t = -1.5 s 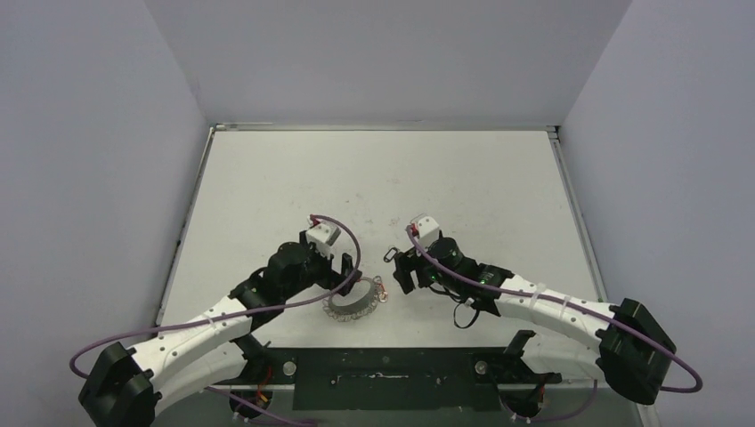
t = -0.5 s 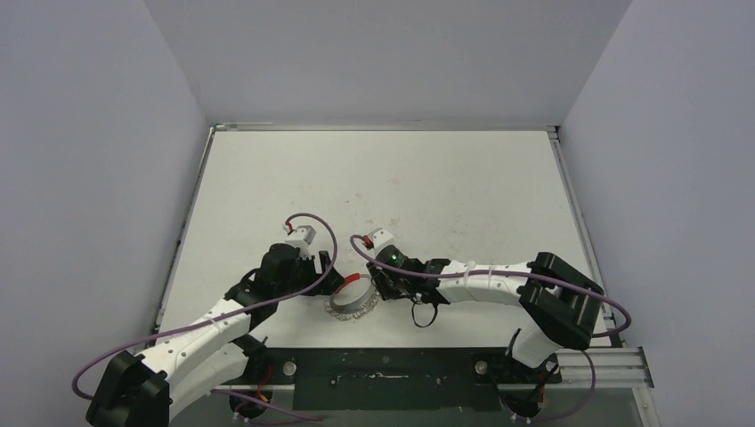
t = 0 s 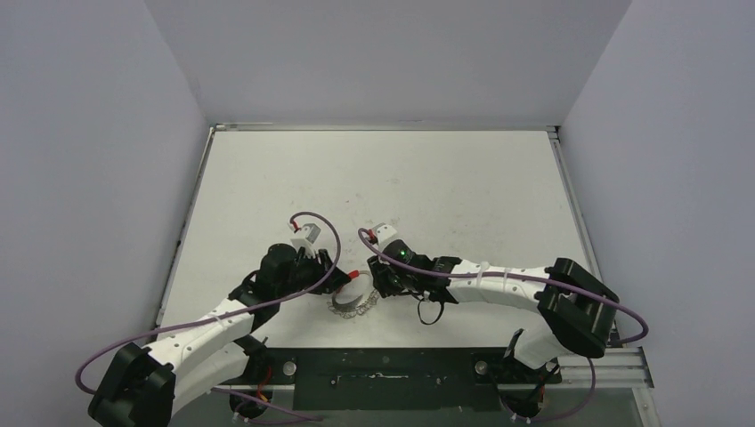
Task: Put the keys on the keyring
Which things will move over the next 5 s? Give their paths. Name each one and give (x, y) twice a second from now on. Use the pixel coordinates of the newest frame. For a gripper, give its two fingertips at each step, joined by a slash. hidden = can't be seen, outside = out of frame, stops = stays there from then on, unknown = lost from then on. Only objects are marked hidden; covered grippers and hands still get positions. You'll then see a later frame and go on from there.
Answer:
key with red tag: hidden hidden (380, 287) hidden hidden hidden hidden hidden (365, 270) (365, 270) hidden
robot's left gripper: (340, 276)/(349, 277) (365, 286)/(371, 287) (370, 293)/(372, 294) (364, 290)/(369, 291) (355, 284)/(361, 286) (342, 284)/(355, 288) (339, 284)/(352, 287) (342, 289)/(355, 293) stops
robot's right gripper: (375, 284)/(383, 279) (382, 292)/(389, 287) (383, 293)/(389, 289) (377, 298)/(387, 289) (366, 289)/(376, 280) (370, 295)/(377, 287) (375, 291)/(376, 289) (377, 281)/(379, 279) (364, 285)/(366, 285) (369, 280)/(377, 277) (369, 288)/(376, 283)

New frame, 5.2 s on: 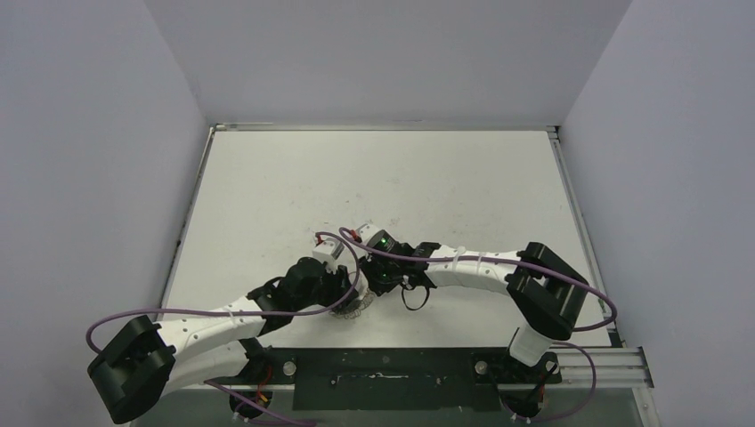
robot's left gripper: (345, 289)/(357, 292) (345, 289)/(357, 292) (345, 289)/(356, 292) (345, 291)/(355, 294) (343, 288)/(353, 291) (334, 285)/(344, 286) (337, 286)/(346, 287) (349, 279)/(358, 281) (357, 279)/(366, 282) (361, 277)/(365, 278) (363, 272)/(370, 276)
robot's right gripper: (372, 288)/(378, 282) (371, 290)/(378, 283) (366, 291)/(374, 283) (367, 280)/(369, 278) (359, 278)/(365, 270) (361, 290)/(363, 279) (367, 293)/(368, 285) (373, 290)/(374, 288) (371, 285)/(372, 283) stops

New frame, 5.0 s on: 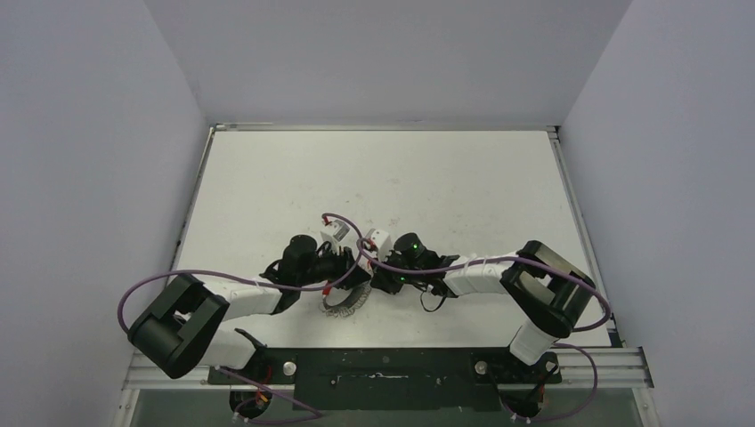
robot's right gripper: (371, 284)/(372, 282) (373, 282)/(374, 280) (368, 272)/(369, 271) (368, 270)/(369, 268) (379, 274)/(382, 268) stops

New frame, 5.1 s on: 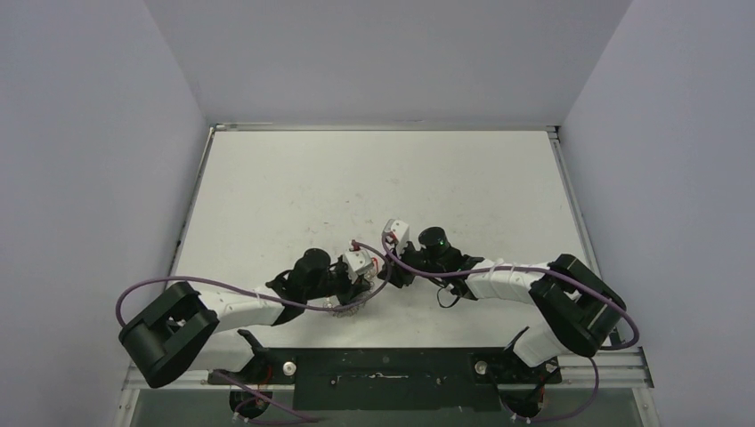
large metal keyring with red grip: (349, 291) (350, 290) (350, 291) (350, 291) (353, 304) stops
key with red tag: (374, 267) (373, 265) (373, 265) (374, 265) (388, 294) (394, 304) hidden (394, 304) (394, 304) hidden hidden
robot's left gripper: (370, 284)/(371, 286) (342, 270)/(365, 291) (312, 277)/(345, 277) (333, 257)/(363, 258) (375, 276)/(399, 288) (358, 272)/(383, 284) (335, 286)/(359, 290) (332, 289)/(357, 292) (338, 287)/(360, 295) (339, 279)/(361, 292) (338, 279)/(359, 293)
robot's right gripper: (378, 274)/(383, 266) (378, 272)/(392, 253) (394, 243)/(420, 236) (405, 252)/(432, 248) (415, 256)/(445, 252) (398, 282)/(420, 271) (378, 303)/(380, 301) (372, 302)/(374, 300) (376, 297)/(379, 294) (378, 313)/(379, 311) (383, 303)/(384, 301)

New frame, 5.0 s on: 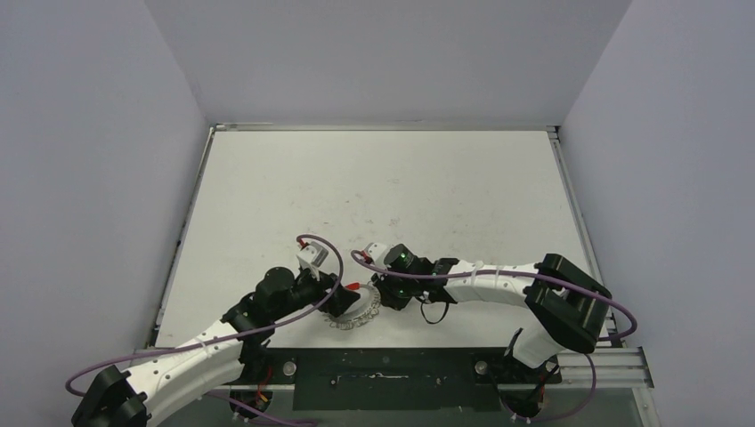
robot's left gripper: (338, 280)/(359, 293) (347, 284)/(361, 297) (353, 289)/(364, 300) (352, 285)/(363, 294) stops
robot's right gripper: (383, 302)/(385, 300) (382, 294)/(384, 292) (379, 305)/(389, 298) (376, 311)/(385, 303) (379, 313)/(386, 306) (367, 319)/(373, 311) (367, 323)/(372, 316) (370, 313)/(371, 311) (364, 322)/(371, 308) (366, 312)/(368, 309) (365, 305)/(366, 303)

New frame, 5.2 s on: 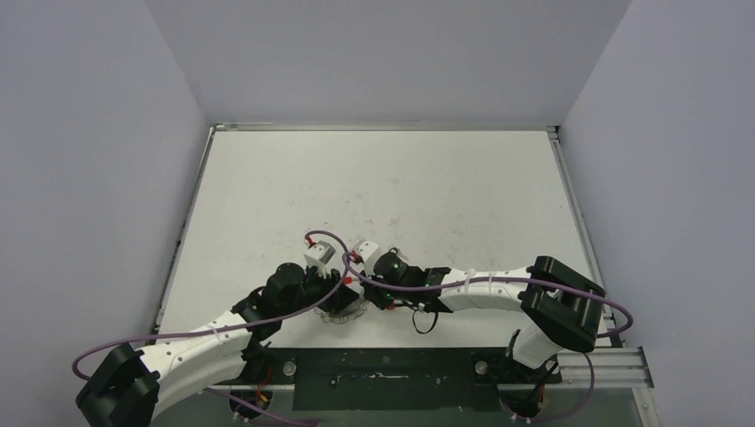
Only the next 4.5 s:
robot's right gripper: (365, 296)/(367, 294) (361, 301)/(365, 296) (365, 307)/(371, 297) (357, 309)/(363, 300) (372, 316)/(379, 302) (371, 330)/(373, 308) (366, 323)/(366, 308) (361, 313)/(360, 306) (363, 309)/(363, 307) (367, 303)/(367, 300)

